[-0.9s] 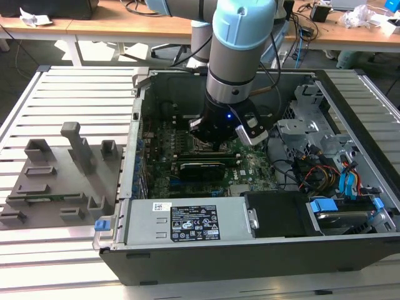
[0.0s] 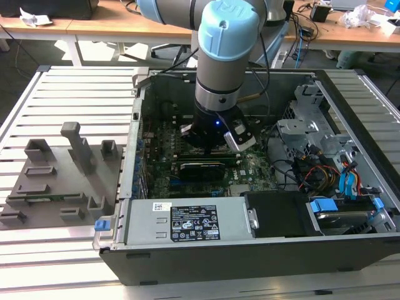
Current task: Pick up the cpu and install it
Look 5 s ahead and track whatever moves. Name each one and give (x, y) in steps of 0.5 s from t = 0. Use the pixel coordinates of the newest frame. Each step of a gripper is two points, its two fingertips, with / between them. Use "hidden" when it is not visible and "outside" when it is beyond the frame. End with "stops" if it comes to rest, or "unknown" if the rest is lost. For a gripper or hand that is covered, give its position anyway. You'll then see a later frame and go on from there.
gripper: (205, 153)/(205, 153) (192, 152)/(192, 152) (190, 151)/(190, 151) (190, 151)/(190, 151) (191, 148)/(191, 148) (197, 147)/(197, 147) (202, 146)/(202, 146) (206, 146)/(206, 146) (209, 143)/(208, 143) (209, 138)/(209, 138) (210, 130)/(210, 130)

